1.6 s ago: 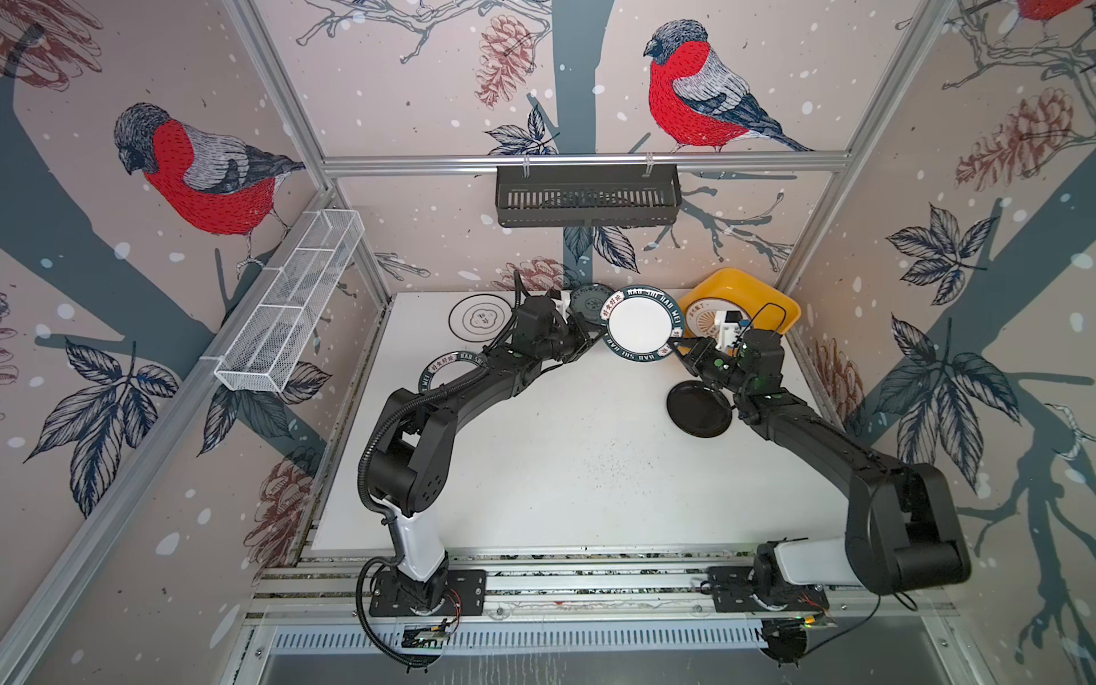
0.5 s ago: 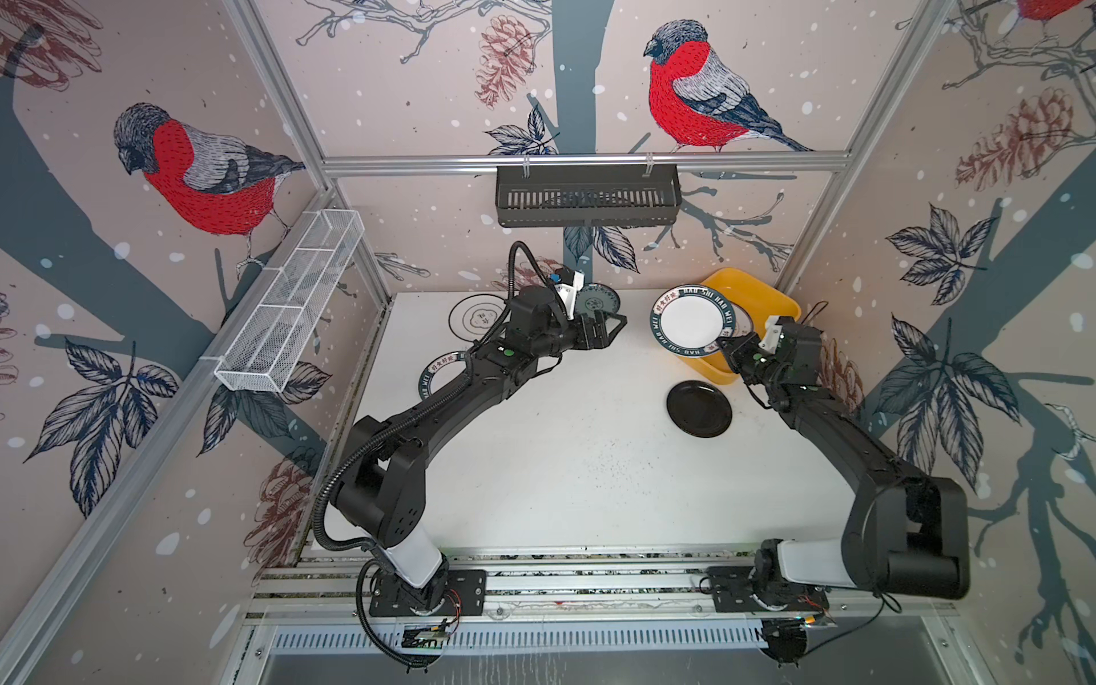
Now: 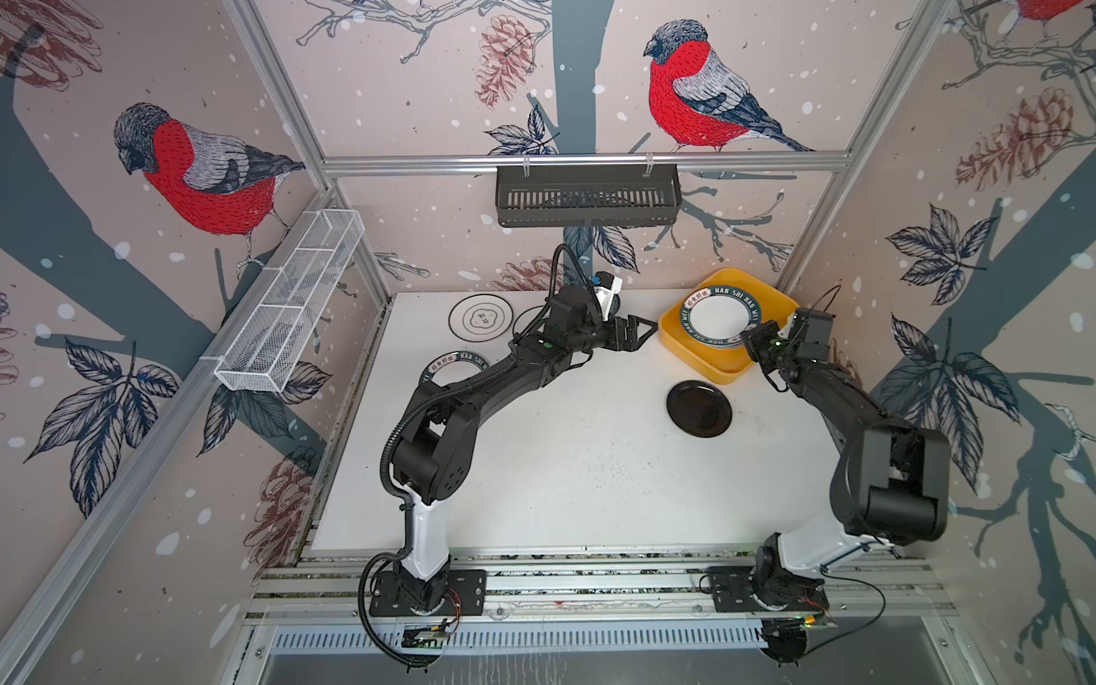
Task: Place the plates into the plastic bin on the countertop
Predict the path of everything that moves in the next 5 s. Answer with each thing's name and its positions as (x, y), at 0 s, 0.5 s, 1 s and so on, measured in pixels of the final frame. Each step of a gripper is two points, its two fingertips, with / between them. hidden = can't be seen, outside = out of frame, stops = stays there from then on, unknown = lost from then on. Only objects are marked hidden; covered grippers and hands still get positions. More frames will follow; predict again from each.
robot's left gripper: (628, 322)/(657, 326) (633, 319)/(662, 326) (627, 315)/(655, 321) (616, 312)/(645, 317) (608, 319)/(637, 322) (602, 326)/(630, 329) (588, 325)/(618, 325) (532, 340)/(564, 330) (451, 387)/(477, 362) (429, 425)/(447, 396) (436, 420)/(447, 396)
robot's right gripper: (744, 331)/(745, 331) (749, 332)/(749, 332) (746, 333)/(746, 334) (741, 326)/(742, 329) (727, 318)/(734, 334) (723, 311)/(742, 339) (718, 289)/(742, 315) (693, 284)/(720, 302) (620, 305)/(645, 310) (582, 320)/(604, 319) (576, 317)/(597, 316)

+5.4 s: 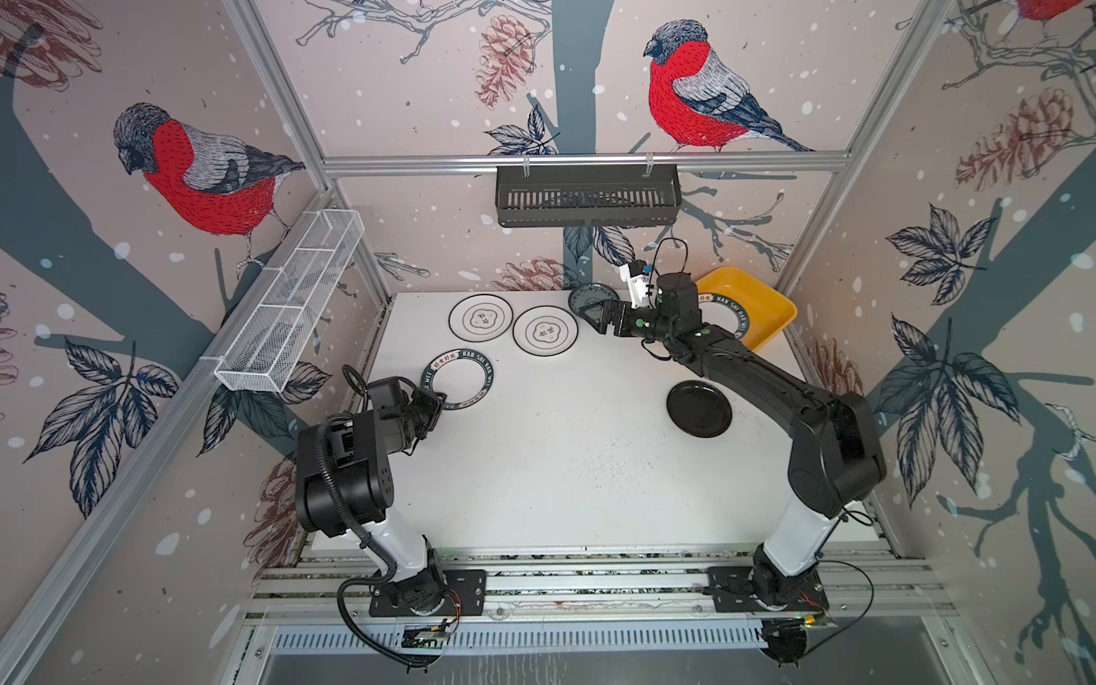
white plate with green lettered rim: (457, 378) (462, 381) (457, 368) (508, 340) (549, 334) (584, 335) (620, 336) (622, 337) (625, 339) (646, 339) (695, 327)
robot's left gripper: (441, 410)/(445, 398) (442, 407)/(443, 405) (435, 397)/(436, 396) (479, 358)/(480, 356) (554, 345)/(556, 343) (587, 341)/(588, 340) (587, 343)/(588, 342) (584, 346)/(590, 340) (566, 342)/(589, 326) (549, 341)/(576, 329) (557, 331)/(585, 326)
robot's right gripper: (581, 311)/(604, 313) (589, 310)/(612, 314) (616, 308)/(640, 315) (656, 309)/(678, 321) (659, 323)/(679, 335) (652, 335)/(667, 347) (646, 342)/(652, 346) (649, 342)/(649, 343) (653, 345)/(653, 345) (675, 347)/(676, 347) (722, 338)/(723, 339)

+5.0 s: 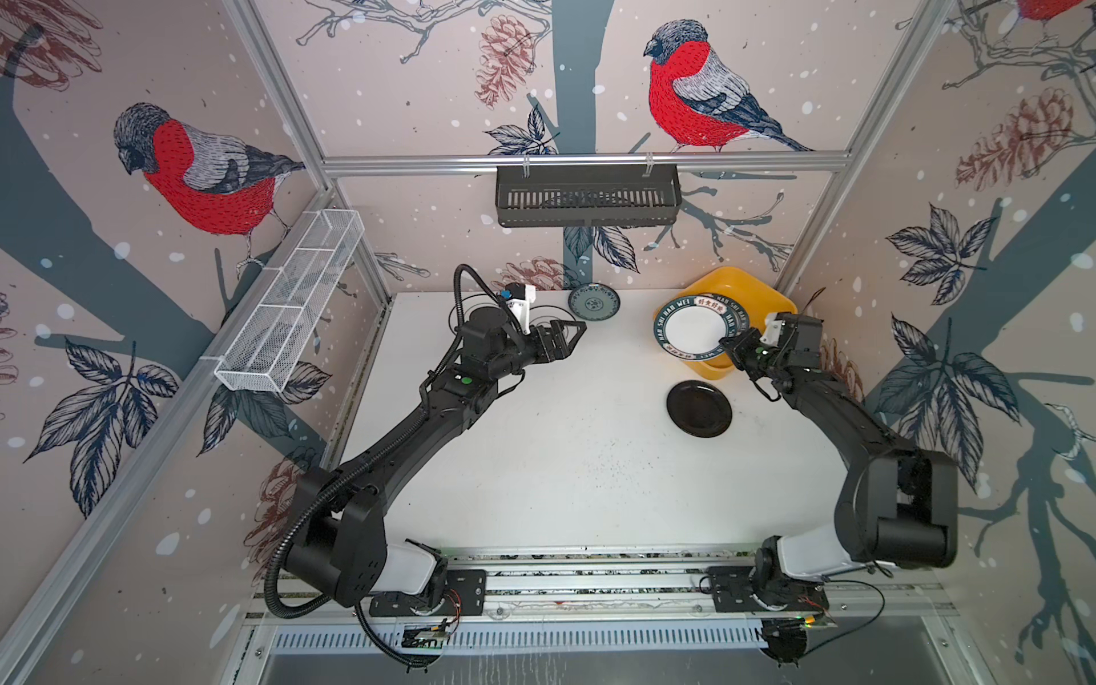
white plate with green lettered rim: (695, 327) (718, 317) stops
robot's left gripper: (557, 331)/(585, 326) (568, 308)/(597, 307) (569, 298)/(599, 297) (551, 300)/(582, 297) (546, 306)/(577, 301) (544, 305)/(574, 300) (538, 307)/(569, 300) (515, 324)/(545, 311) (480, 358)/(502, 335) (468, 370)/(483, 345) (467, 356)/(476, 333)
robot's right gripper: (722, 338)/(723, 339) (742, 329)/(742, 330) (741, 324)/(741, 324) (736, 317)/(737, 318) (730, 300)/(742, 323) (724, 302)/(746, 328) (713, 288)/(739, 312) (692, 291)/(719, 312) (651, 309)/(678, 323) (597, 307)/(622, 312) (592, 302)/(617, 307)

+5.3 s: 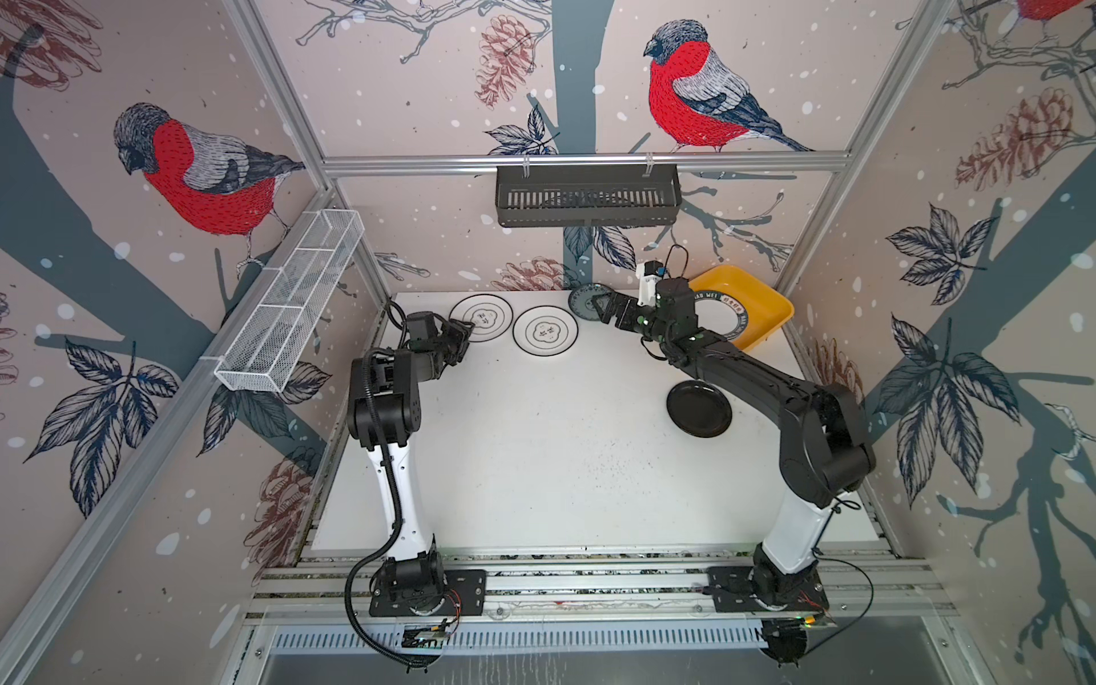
white plate with thin dark rings: (481, 317) (481, 318) (478, 314) (500, 307) (542, 310) (586, 322) (608, 326) (630, 327) (651, 326) (673, 325) (697, 319)
robot's left gripper: (468, 343)/(474, 326) (469, 340)/(469, 337) (465, 339)/(465, 338) (471, 331)/(472, 329) (518, 328)/(519, 327) (560, 337)/(561, 335) (579, 338)/(580, 336) (585, 340)/(586, 339) (580, 340)/(593, 327) (572, 330)/(592, 314) (577, 316)/(600, 303)
robot's right gripper: (594, 298)/(620, 306) (605, 294)/(631, 304) (616, 295)/(643, 306) (648, 301)/(675, 315) (661, 318)/(686, 331) (636, 334)/(656, 343) (637, 338)/(648, 345) (649, 339)/(651, 341) (660, 339)/(660, 339) (704, 337)/(704, 338) (733, 331)/(733, 332)

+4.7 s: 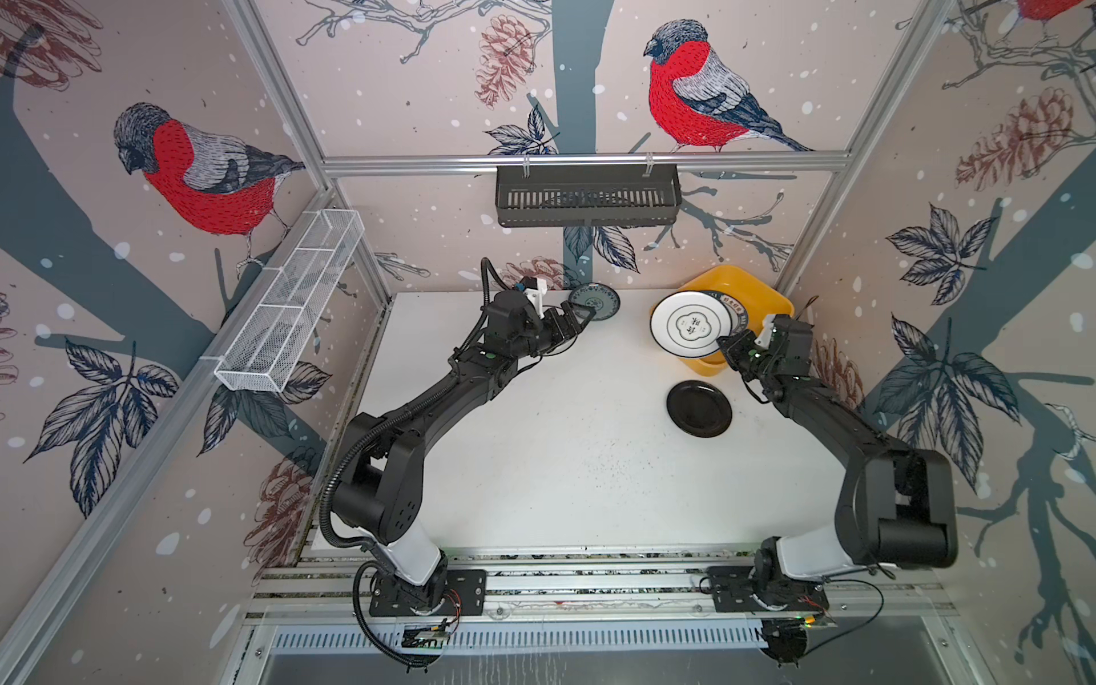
white plate with thin dark rings: (690, 324) (700, 317) (711, 310) stops
robot's left gripper: (573, 326)/(594, 311) (578, 310)/(602, 298) (574, 288)/(602, 280) (565, 286)/(592, 277) (561, 294)/(587, 284) (558, 299)/(584, 289) (544, 314)/(572, 304) (525, 347)/(550, 330) (513, 358)/(535, 337) (514, 361)/(531, 340) (523, 349)/(531, 337)
robot's right gripper: (720, 337)/(720, 338) (735, 328)/(735, 328) (736, 322)/(736, 322) (737, 320)/(737, 322) (730, 310)/(737, 328) (721, 305)/(741, 334) (715, 308)/(739, 334) (697, 317)/(724, 338) (656, 316)/(679, 331) (640, 294)/(661, 307) (640, 284)/(661, 299)

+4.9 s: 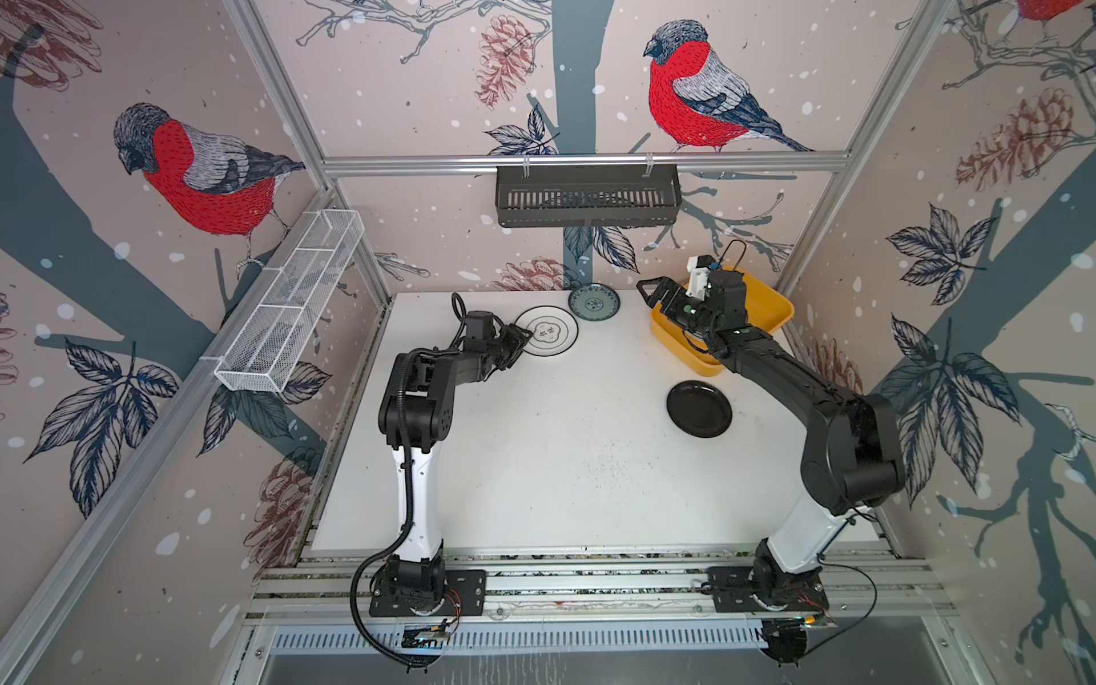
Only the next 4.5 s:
white plate with thin dark rings: (545, 331) (544, 332) (555, 329) (585, 320) (637, 322) (649, 323) (658, 324) (667, 326) (681, 322) (701, 315)
robot's left gripper: (522, 350)/(532, 335) (525, 347)/(525, 346) (520, 344)/(520, 343) (550, 334)/(551, 333) (605, 328)/(606, 327) (618, 331)/(620, 330) (620, 329)/(624, 326) (599, 324)/(618, 313) (588, 325)/(612, 317) (591, 310)/(620, 310)
robot's right gripper: (640, 284)/(661, 299) (644, 283)/(665, 299) (664, 292)/(686, 308) (682, 315)/(705, 331) (676, 333)/(696, 347) (679, 339)/(688, 345) (685, 340)/(686, 340) (691, 345)/(691, 346) (704, 342)/(705, 343) (726, 332)/(726, 333)

